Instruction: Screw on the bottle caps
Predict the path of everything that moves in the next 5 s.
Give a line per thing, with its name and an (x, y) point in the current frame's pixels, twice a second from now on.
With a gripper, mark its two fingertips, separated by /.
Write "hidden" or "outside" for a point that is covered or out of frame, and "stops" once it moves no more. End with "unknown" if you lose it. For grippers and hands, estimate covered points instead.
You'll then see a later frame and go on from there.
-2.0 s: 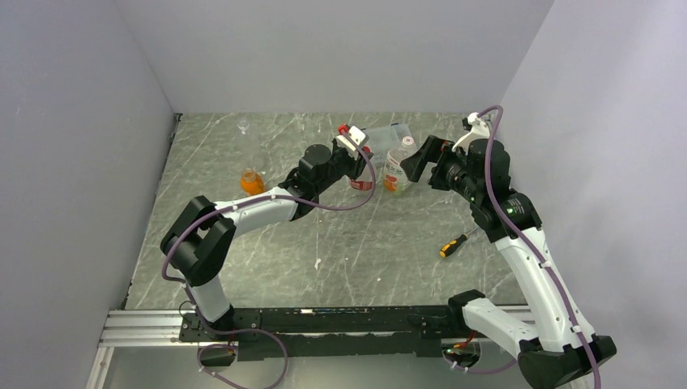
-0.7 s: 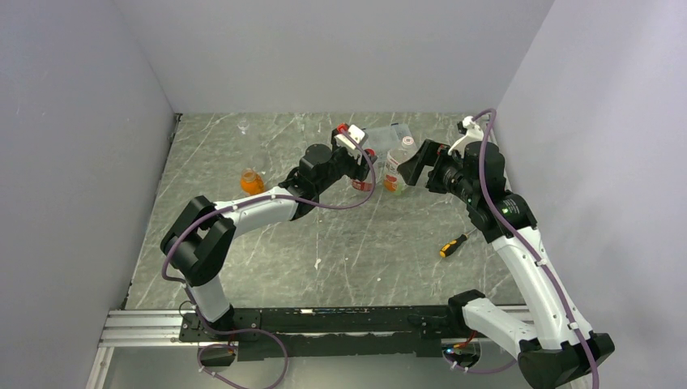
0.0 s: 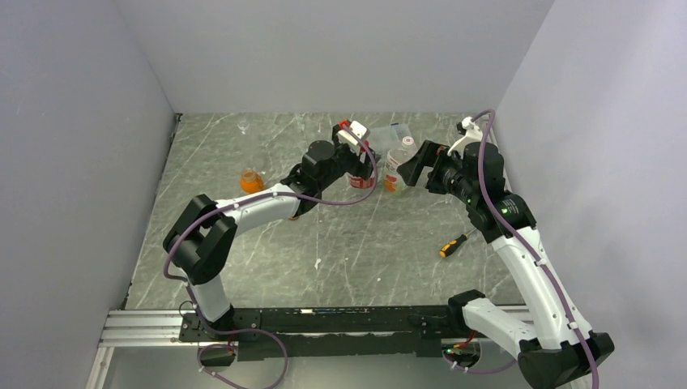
robot's left gripper: (360, 141)/(380, 156) (361, 140)/(381, 155) (361, 139)/(381, 155) (361, 139)/(381, 155) (358, 138)/(379, 153) (358, 138)/(379, 153) (341, 132)/(368, 149) (258, 129)/(293, 130) (208, 122)/(240, 115) (229, 124)/(249, 120) (235, 124)/(251, 121)
robot's right gripper: (400, 167)/(429, 173) (400, 168)/(428, 173) (399, 167)/(428, 173) (399, 167)/(427, 173) (399, 168)/(427, 174) (398, 169)/(426, 175) (397, 169)/(425, 174) (390, 162)/(419, 167) (368, 163)/(399, 163) (373, 164)/(404, 163) (374, 165)/(406, 164)

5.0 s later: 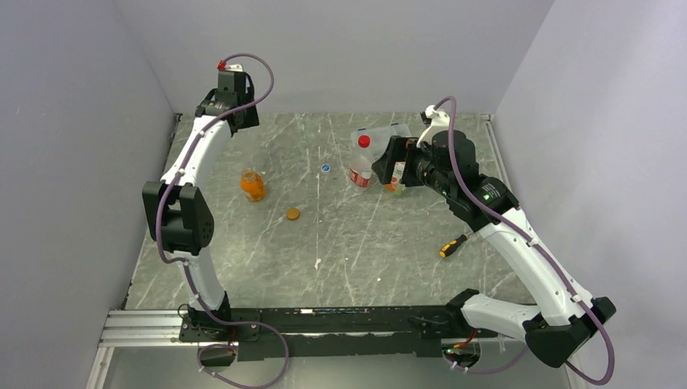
clear unlabeled plastic bottle: (247, 141) (247, 141) (250, 135) (260, 143) (284, 173) (305, 198) (311, 194) (336, 178) (369, 170) (394, 167) (398, 172)
robot's left gripper: (236, 123)/(251, 121) (241, 122)/(251, 121) (246, 120)/(253, 119) (248, 112)/(257, 112) (282, 168)/(289, 169) (296, 180)/(301, 182) (299, 174)/(305, 176) (262, 154)/(291, 156) (277, 154)/(302, 153) (311, 161)/(328, 164) (319, 164)/(332, 166)
robot's right gripper: (374, 165)/(406, 164) (375, 165)/(407, 164) (374, 166)/(406, 164) (364, 163)/(395, 157) (322, 201)/(346, 177) (305, 228)/(325, 200) (312, 220)/(322, 208) (330, 203)/(342, 194) (360, 193)/(373, 187) (375, 188)/(388, 182) (381, 190)/(394, 184)

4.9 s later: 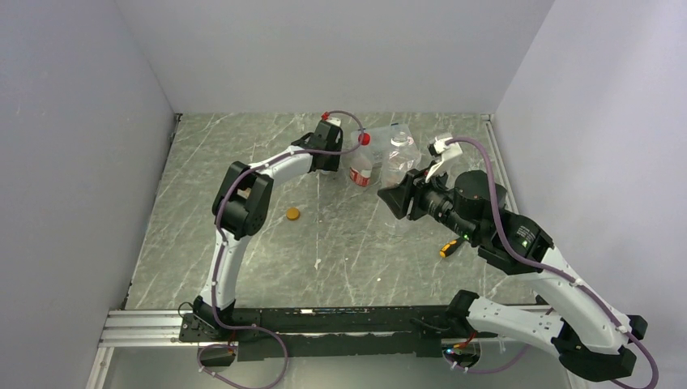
clear unlabeled plastic bottle: (398, 172) (398, 173) (397, 174) (396, 177) (394, 180) (391, 183) (364, 204) (349, 210) (337, 213) stops
robot's left gripper: (320, 163)/(333, 166) (320, 165)/(330, 167) (321, 168)/(328, 169) (315, 173)/(323, 174) (316, 169)/(324, 170) (312, 175)/(320, 176) (313, 159)/(320, 160) (319, 178)/(324, 177) (319, 184)/(325, 184) (320, 188)/(325, 188) (318, 191)/(324, 191)
robot's right gripper: (381, 190)/(394, 184) (381, 190)/(394, 185) (381, 192)/(394, 186) (381, 195)/(395, 190) (381, 196)/(395, 191) (378, 200)/(392, 194) (356, 222)/(367, 213) (342, 226)/(352, 216) (335, 230)/(344, 219) stops

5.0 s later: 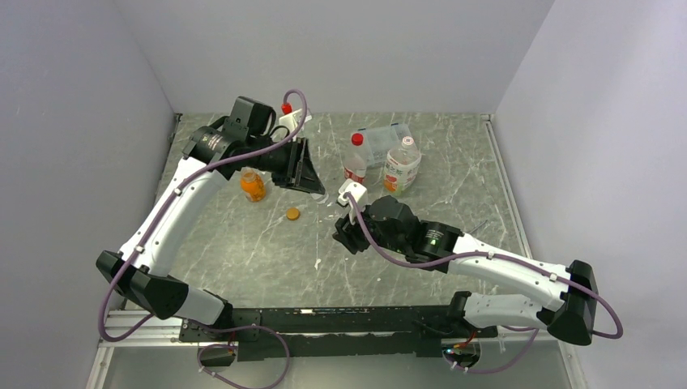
clear unlabeled plastic bottle: (335, 217) (334, 224) (334, 231) (335, 240) (334, 247) (330, 246) (328, 239) (327, 221) (327, 203) (328, 186) (325, 178)
blue and white bottle cap: (319, 194) (319, 200) (320, 206) (322, 216) (322, 226) (318, 225) (315, 218) hidden (315, 171) (319, 162) (317, 154)
robot's left gripper: (318, 191)/(324, 191) (317, 196)/(322, 197) (323, 198)/(326, 203) (327, 208)/(326, 214) (326, 220)/(325, 227) (320, 218)/(322, 225) (316, 211)/(319, 218) (315, 199)/(322, 213) (309, 192)/(321, 214) (288, 177)/(306, 201) (291, 142)/(313, 161)
robot's right gripper: (334, 234)/(343, 222) (332, 243)/(339, 230) (330, 253)/(335, 240) (331, 267)/(330, 255) (335, 277)/(332, 265) (332, 270)/(332, 257) (329, 260)/(331, 247) (318, 244)/(320, 229) (314, 228)/(318, 213) (316, 213)/(323, 200) (311, 204)/(321, 193)

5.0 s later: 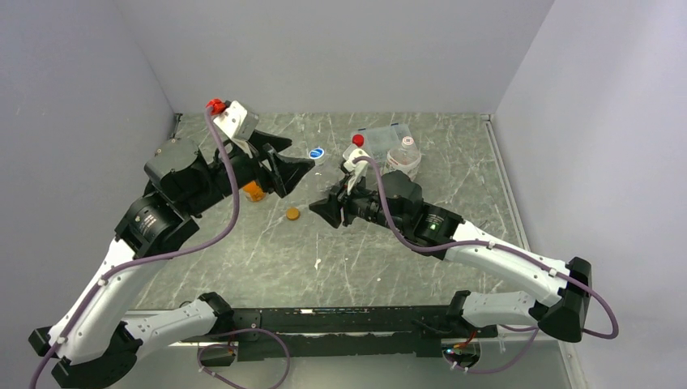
clear unlabeled plastic bottle: (324, 177) (324, 175) (323, 173) (323, 173) (323, 173) (320, 171) (316, 166) (316, 164) (320, 176) (323, 190) (331, 200)
blue and white bottle cap: (317, 154) (318, 149) (317, 148) (316, 147) (316, 146) (312, 143) (307, 138) (308, 136) (310, 144) (313, 156) (320, 167)
robot's left gripper: (291, 141)/(313, 160) (296, 134)/(317, 149) (304, 136)/(323, 149) (310, 141)/(322, 149) (316, 145)/(323, 150) (313, 139)/(320, 146) (307, 134)/(315, 140) (305, 133)/(313, 136) (308, 138)/(315, 143) (317, 153)/(321, 163) (328, 163)/(328, 176)
robot's right gripper: (311, 204)/(321, 193) (310, 201)/(320, 189) (309, 200)/(319, 189) (307, 200)/(318, 189) (308, 201)/(319, 190) (305, 202)/(315, 190) (304, 197)/(315, 187) (305, 191)/(317, 181) (307, 204)/(312, 192) (311, 225)/(308, 211) (321, 236)/(315, 221)

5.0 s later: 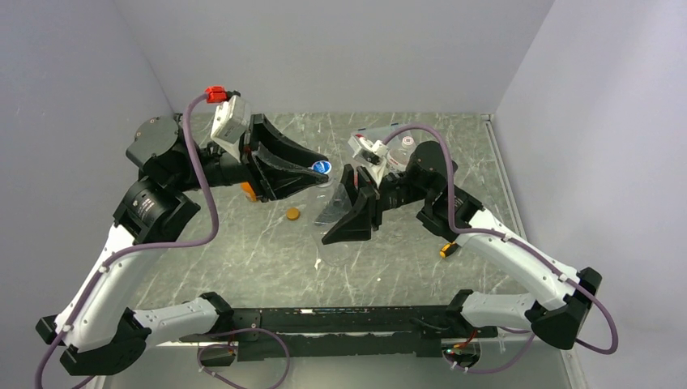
clear unlabeled plastic bottle: (332, 201) (337, 193) (336, 169) (330, 161) (325, 157) (321, 154) (321, 154) (324, 167) (330, 191) (334, 207) (327, 176)
blue and white bottle cap: (321, 168) (328, 161) (330, 139) (324, 130) (320, 127) (316, 124) (316, 124) (316, 138) (321, 163) (326, 178) (320, 147)
robot's left gripper: (328, 163)/(328, 176) (323, 158)/(328, 178) (300, 140)/(319, 164) (294, 122)/(317, 137) (301, 118)/(321, 128) (309, 120)/(325, 127) (316, 124)/(323, 128) (317, 138)/(323, 144) (323, 172)/(323, 183) (324, 164)/(325, 199) (301, 132)/(320, 156)
robot's right gripper: (322, 236)/(315, 222) (324, 229)/(320, 213) (320, 200)/(324, 186) (314, 183)/(326, 173) (311, 180)/(323, 170) (309, 179)/(321, 170) (308, 180)/(320, 171) (313, 196)/(321, 183) (318, 239)/(314, 223) (327, 244)/(321, 227) (314, 195)/(322, 182)

